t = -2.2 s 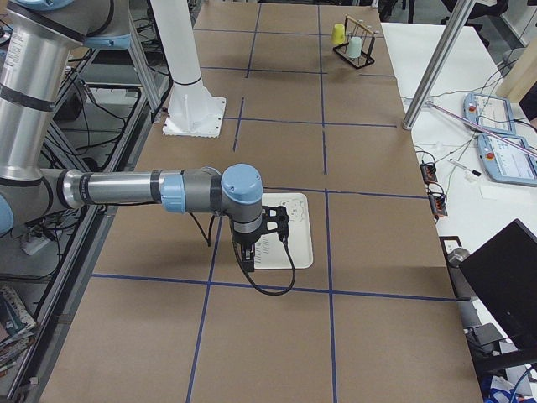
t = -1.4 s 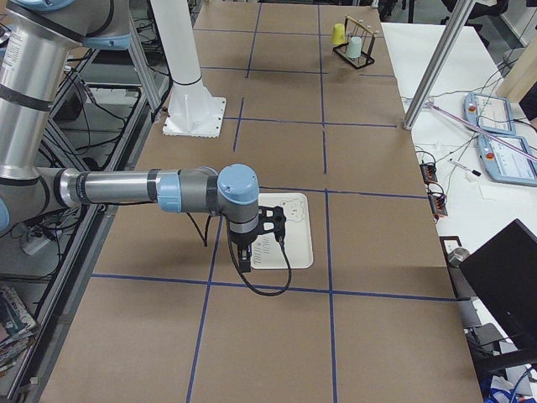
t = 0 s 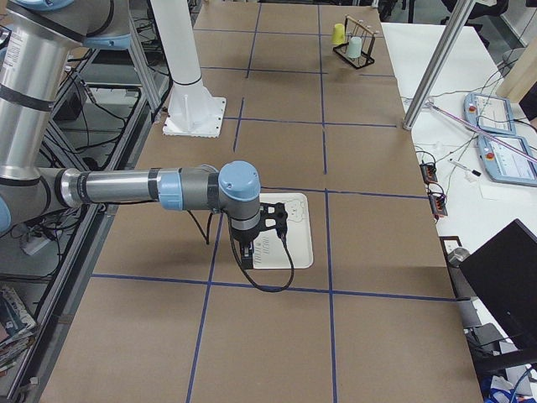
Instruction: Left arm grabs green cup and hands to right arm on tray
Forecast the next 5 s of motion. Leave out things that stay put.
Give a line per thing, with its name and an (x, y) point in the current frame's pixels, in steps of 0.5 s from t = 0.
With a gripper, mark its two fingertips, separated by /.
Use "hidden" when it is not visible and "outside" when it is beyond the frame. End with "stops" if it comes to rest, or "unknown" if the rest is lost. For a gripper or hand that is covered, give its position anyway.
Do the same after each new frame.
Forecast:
pale green cup: (354, 47) (354, 47) (354, 47) (354, 47) (354, 47) (354, 47) (354, 47) (354, 47) (357, 43) (354, 32) (347, 26)
robot's left gripper: outside outside/(300, 2) (319, 14)/(320, 22) (339, 31)/(344, 41) (347, 35)/(352, 45) (349, 37)/(354, 48) (350, 41)/(355, 51) (348, 45)/(352, 55) (353, 39)/(356, 47) (351, 28)/(354, 35) (341, 22)/(343, 28)
robot's right gripper: (247, 236)/(249, 264) (248, 234)/(250, 262) (250, 233)/(253, 261) (251, 234)/(254, 262) (251, 234)/(254, 262) (251, 233)/(254, 261) (251, 233)/(254, 261) (251, 232)/(254, 260) (251, 232)/(254, 260) (251, 231)/(254, 259) (254, 217)/(259, 245)

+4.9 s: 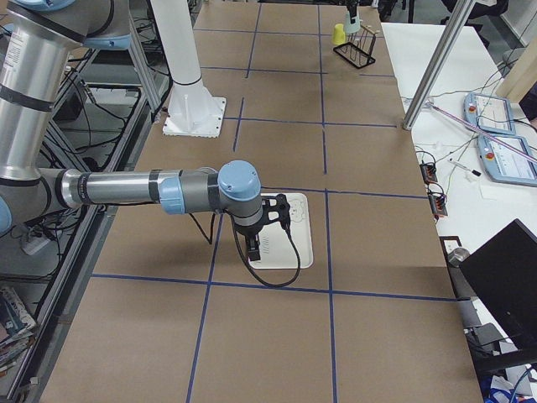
pale green cup: (352, 23) (328, 38) (311, 45) (300, 46) (288, 46) (273, 44) (263, 44) (259, 44) (255, 44) stops
robot's left gripper: (344, 22)/(347, 28) (322, 35)/(326, 40) (305, 54)/(309, 54) (293, 53)/(298, 47) (283, 52)/(288, 42) (266, 52)/(272, 40) (254, 48)/(260, 35) (248, 51)/(255, 38) stops
robot's right gripper: (253, 223)/(257, 251) (269, 184)/(274, 211) (287, 138)/(288, 162) (282, 95)/(280, 119) (273, 61)/(268, 86) (260, 36)/(257, 60) (257, 29)/(255, 54) (255, 25)/(253, 49) (256, 25)/(254, 49) (256, 23)/(254, 46) (256, 28)/(254, 44)

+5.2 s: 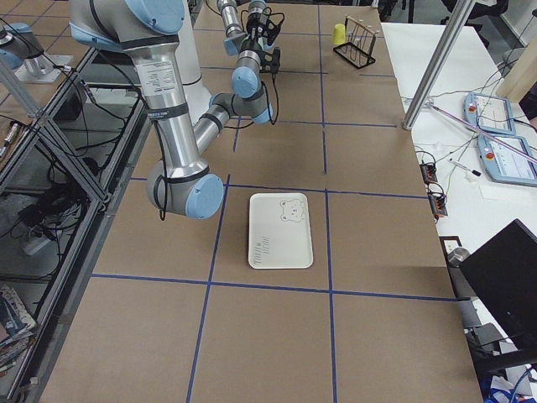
pale green cup: (253, 45) (261, 56) (269, 67) (278, 77) (280, 121) (282, 168) (283, 216) (285, 222) (285, 220) stops
robot's left gripper: (249, 53)/(256, 40) (248, 53)/(258, 34) (254, 51)/(265, 31) (272, 53)/(282, 35) (282, 61)/(292, 45) (285, 68)/(294, 54) (287, 71)/(297, 58) (292, 74)/(300, 66) (293, 76)/(300, 70) (292, 70)/(296, 71) (290, 64)/(292, 68)
robot's right gripper: (255, 31)/(255, 40) (255, 36)/(255, 37) (258, 39)/(258, 40) (278, 70)/(277, 71) (288, 132)/(288, 133) (285, 195)/(285, 197) (285, 211)/(284, 212) (287, 218)/(287, 219) (283, 213)/(283, 214) (279, 212)/(279, 213) (278, 211)/(278, 212)

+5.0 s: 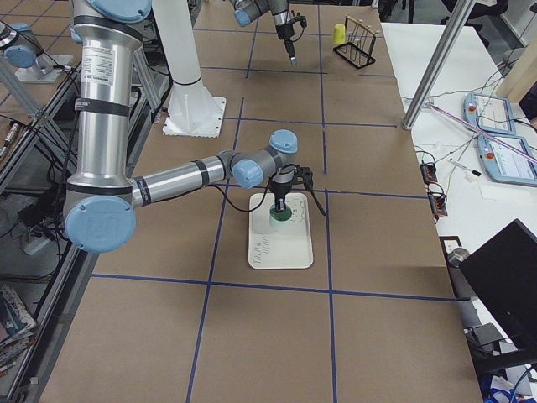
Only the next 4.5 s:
robot's left gripper: (290, 64)/(292, 68) (290, 63)/(292, 68) (291, 61)/(292, 66) (284, 41)/(281, 50) (283, 15)/(278, 22) outside/(281, 5) outside/(282, 2) outside/(287, 1) outside/(290, 1) outside/(293, 2)
robot's right gripper: (278, 211)/(278, 212) (280, 212)/(280, 213) (281, 193)/(284, 210) (289, 185)/(292, 208) (279, 214)/(284, 240) (266, 226)/(269, 254) (260, 235)/(263, 262) stops

